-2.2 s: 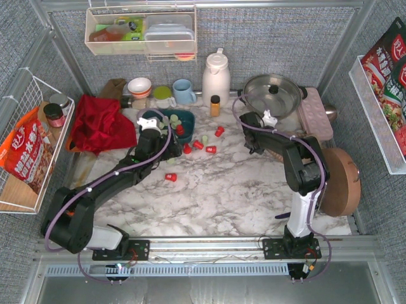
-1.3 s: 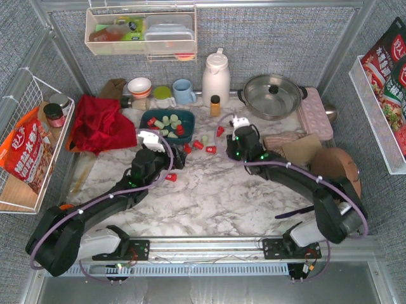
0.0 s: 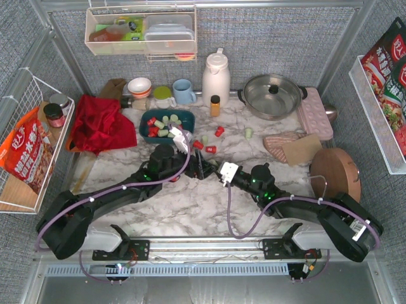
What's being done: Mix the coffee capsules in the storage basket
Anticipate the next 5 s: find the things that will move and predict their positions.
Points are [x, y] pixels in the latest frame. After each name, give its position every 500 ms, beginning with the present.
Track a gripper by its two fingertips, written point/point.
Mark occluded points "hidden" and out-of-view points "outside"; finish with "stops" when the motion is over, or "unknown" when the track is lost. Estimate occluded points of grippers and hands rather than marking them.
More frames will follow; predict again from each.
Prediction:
pale green coffee capsule: [213, 163] hidden hidden hidden hidden hidden hidden [169, 125] stops
pale green coffee capsule: [249, 133] [249, 133] [249, 133] [249, 133] hidden hidden hidden hidden hidden hidden [216, 155]
robot's left gripper: [205, 163]/[217, 167] [212, 164]/[219, 166] [213, 163]/[219, 165] [206, 159]/[212, 160] [173, 141]/[182, 140] [159, 120]/[171, 116] [157, 129]/[173, 122] [156, 138]/[173, 132] [158, 144]/[175, 139] [173, 147]/[191, 148] [198, 149]/[213, 153]
robot's right gripper: [212, 168]/[215, 163] [212, 167]/[215, 162] [212, 167]/[215, 162] [209, 175]/[220, 154] [225, 144]/[247, 136] [242, 136]/[259, 139] [246, 129]/[256, 132] [244, 132]/[253, 135] [244, 137]/[249, 137] [225, 159]/[230, 156] [215, 160]/[219, 155]

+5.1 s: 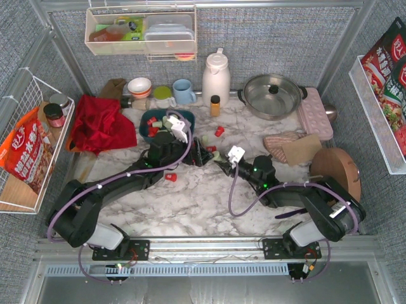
pale green coffee capsule: [216, 155] [215, 153] hidden hidden hidden hidden [163, 127] hidden hidden hidden hidden
red coffee capsule: [219, 131] [219, 131] [219, 131] [219, 131] [219, 131] [220, 132] [224, 137] [221, 144] [217, 151] [213, 153] hidden
robot's left gripper: [199, 150]/[214, 154] [211, 153]/[220, 156] [210, 150]/[216, 152] [165, 123]/[172, 121] [154, 127]/[173, 122] [152, 134]/[170, 129] [152, 139]/[170, 133] [167, 135]/[182, 132] [201, 136]/[213, 138] [207, 148]/[216, 150] [210, 151]/[216, 152]
robot's right gripper: [215, 160]/[218, 155] [213, 158]/[216, 153] [210, 160]/[217, 147] [217, 133]/[229, 129] [220, 125]/[230, 128] [214, 128]/[222, 131] [221, 133]/[226, 134] [222, 139]/[227, 139] [214, 153]/[218, 149] [208, 154]/[210, 148] [206, 158]/[212, 147]

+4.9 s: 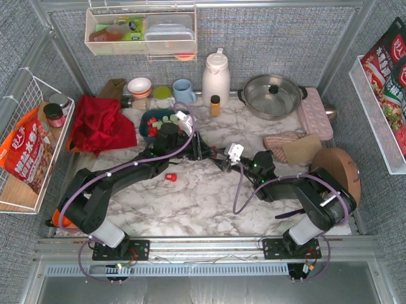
red coffee capsule: [211, 149] [211, 149] [211, 149] [211, 149] [211, 149] [211, 149] hidden hidden hidden [204, 164] [204, 158]
robot's left gripper: [212, 152]/[216, 153] [176, 131]/[183, 129] [158, 126]/[175, 121] [148, 136]/[167, 130] [146, 141]/[164, 134] [144, 144]/[162, 138] [144, 146]/[162, 139] [144, 146]/[162, 139] [155, 144]/[172, 142] [180, 147]/[195, 150] [192, 156]/[203, 161]
robot's right gripper: [207, 156]/[211, 149] [205, 151]/[218, 134] [209, 139]/[224, 131] [205, 148]/[216, 142] [203, 149]/[220, 144] [202, 145]/[219, 145] [205, 148]/[220, 148] [207, 148]/[217, 148] [202, 151]/[211, 147] [197, 165]/[201, 154] [196, 164]/[199, 152]

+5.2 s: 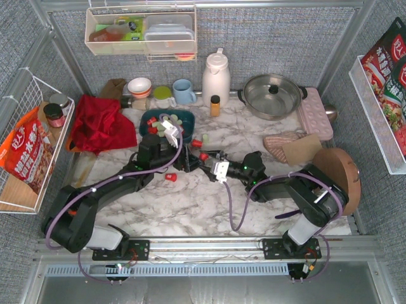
red coffee capsule: [204, 156] [204, 156] [193, 144] [176, 118] [185, 119] [187, 122] stops
pale green coffee capsule: [206, 138] [206, 138] [206, 138] [206, 138] hidden hidden hidden hidden hidden [207, 149] [205, 153]
robot's left gripper: [194, 157]/[205, 162] [203, 160]/[206, 162] [194, 150]/[199, 152] [168, 120]/[174, 119] [172, 124]/[188, 120] [160, 133]/[177, 129] [150, 138]/[165, 133] [171, 145]/[186, 147] [194, 152]/[207, 163] [200, 146]/[213, 159] [205, 148]/[211, 154]
robot's right gripper: [196, 163]/[199, 152] [196, 164]/[199, 152] [200, 163]/[209, 142] [210, 133]/[229, 121] [204, 134]/[220, 129] [201, 135]/[212, 134] [203, 135]/[209, 134] [209, 134]/[214, 134] [213, 137]/[218, 136] [204, 145]/[207, 145] [203, 148]/[207, 148]

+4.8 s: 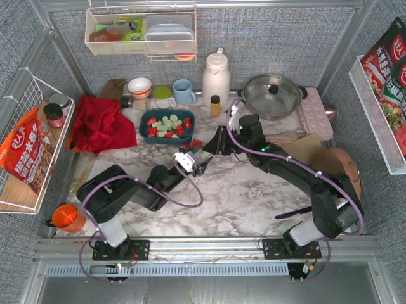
pale green coffee capsule: [206, 153] [204, 153] [192, 128] hidden hidden [183, 134] hidden hidden [183, 134] stops
red coffee capsule: [197, 143] [197, 143] [197, 143] [197, 143] [197, 143] [197, 143] hidden hidden [205, 158] [203, 159] [202, 158]
robot's left gripper: [202, 146]/[212, 157] [207, 149]/[208, 151] [195, 135]/[200, 138] [182, 116]/[187, 116] [172, 123]/[190, 124] [163, 131]/[183, 129] [160, 146]/[179, 143] [159, 151]/[178, 148] [185, 163]/[202, 176] [197, 157]/[212, 175] [197, 153]/[213, 169]
robot's right gripper: [203, 148]/[207, 147] [203, 147]/[209, 146] [217, 143]/[229, 141] [225, 146]/[238, 144] [202, 149]/[210, 142] [198, 149]/[200, 139] [195, 147]/[195, 141] [202, 154]/[203, 149] [206, 161]/[209, 157] [199, 162]/[202, 160] [199, 161]/[202, 159]

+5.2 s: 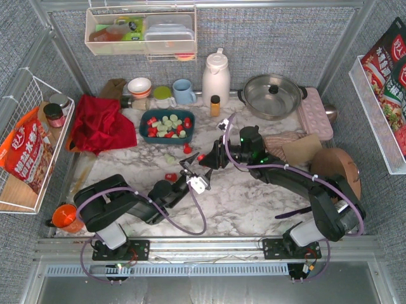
red coffee capsule: [201, 158] [200, 158] [196, 150] [189, 126] hidden [183, 136] stops
robot's left gripper: [198, 153]/[212, 168] [203, 157]/[210, 164] [187, 145]/[198, 152] [178, 117]/[189, 118] [174, 121]/[193, 122] [169, 134]/[186, 132] [162, 160]/[177, 157] [162, 158]/[175, 154] [165, 156]/[173, 153] [167, 150]/[174, 148] [163, 154]/[176, 151]
robot's right gripper: [199, 161]/[202, 159] [200, 162]/[202, 160] [212, 157]/[225, 151] [224, 153]/[244, 148] [224, 154]/[243, 149] [224, 154]/[244, 150] [227, 156]/[248, 153] stops

